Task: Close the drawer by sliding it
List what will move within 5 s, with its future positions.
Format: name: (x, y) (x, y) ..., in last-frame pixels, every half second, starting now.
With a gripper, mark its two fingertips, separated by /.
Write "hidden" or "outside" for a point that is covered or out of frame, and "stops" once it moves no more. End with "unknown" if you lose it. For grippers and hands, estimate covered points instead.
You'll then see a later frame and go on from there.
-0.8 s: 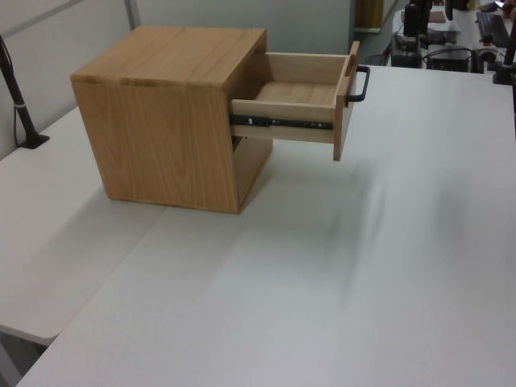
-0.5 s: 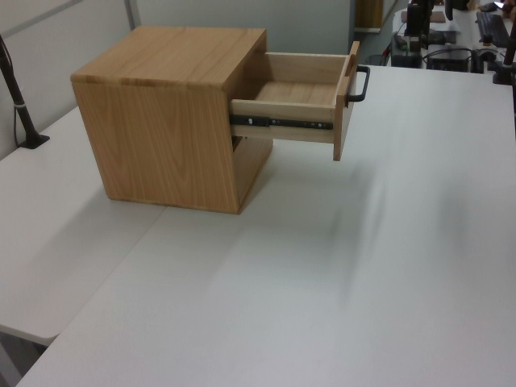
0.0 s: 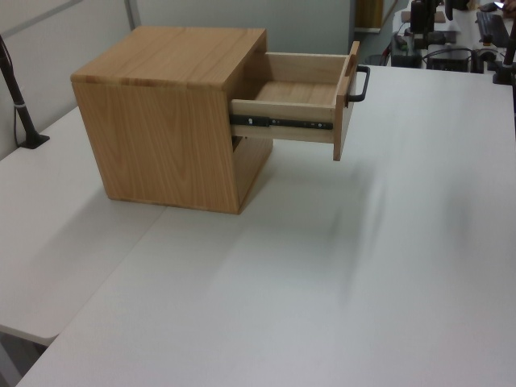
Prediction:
wooden drawer with black handle: (302, 98) (302, 98) (302, 98) (302, 98) (302, 98) (295, 98) (265, 96) (223, 94) (200, 93) stops
gripper: (429, 32)/(420, 48) (429, 27)/(420, 43) (430, 28)/(424, 41) (432, 43)/(431, 52) (419, 65)/(420, 65) (376, 91)/(376, 92) (335, 97)/(335, 97) (286, 93)/(286, 93) (263, 90)/(263, 90) (271, 89)/(271, 90) (347, 75)/(345, 77)

